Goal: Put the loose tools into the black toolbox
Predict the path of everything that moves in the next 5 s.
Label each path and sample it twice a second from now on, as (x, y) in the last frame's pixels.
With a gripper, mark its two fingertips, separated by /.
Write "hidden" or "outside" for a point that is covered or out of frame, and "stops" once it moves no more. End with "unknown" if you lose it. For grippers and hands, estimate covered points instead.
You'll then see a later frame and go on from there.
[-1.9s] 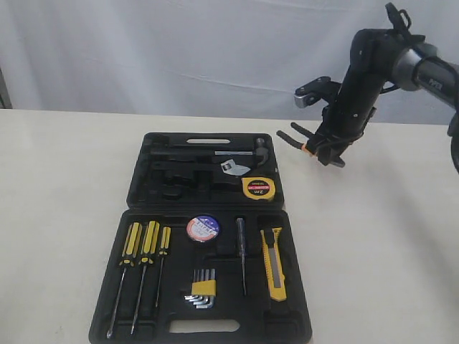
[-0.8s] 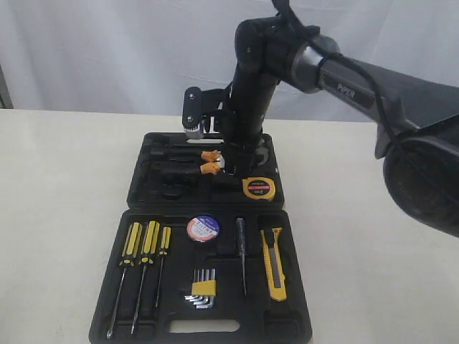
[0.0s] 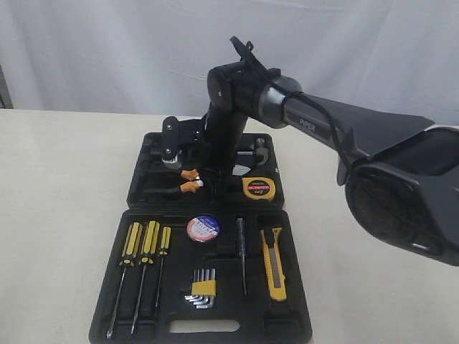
robot's right gripper: (209, 189)/(209, 174) (203, 197)/(204, 180) (198, 176)/(199, 174) (189, 190)/(189, 189) (195, 163)/(195, 162) (256, 81)/(256, 81) (312, 97)/(313, 97) (284, 190)/(285, 190) (273, 227)/(274, 226) (204, 313)/(205, 312) outside/(179, 343)

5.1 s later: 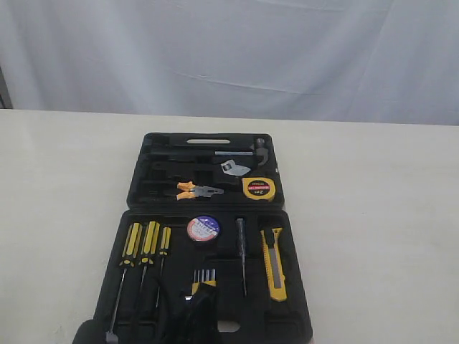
orange and black pliers: (182, 190) (182, 190) (182, 190) (183, 210) (201, 256) hidden hidden hidden hidden hidden hidden
black toolbox: (203, 242) (203, 242) (203, 242) (204, 255) (220, 274) (220, 272) (207, 249) (198, 268) (198, 277) stops
robot's right gripper: outside/(187, 337) outside/(196, 327) outside/(203, 319) outside/(195, 331) outside/(241, 343) (214, 266)/(217, 250) (208, 191)/(211, 181) (215, 221)/(224, 194) (216, 206)/(234, 167) (144, 282)/(145, 282) outside

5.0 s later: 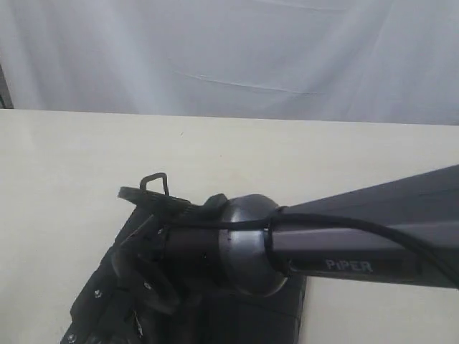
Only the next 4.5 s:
black toolbox: (198, 277) (214, 259) stops
robot's right gripper: outside (211, 290)/(211, 290) (379, 220)/(379, 220) (340, 274)/(340, 274) (417, 254)/(417, 254) outside outside (458, 287)/(458, 287) (456, 304)/(456, 304) (456, 304)/(456, 304)

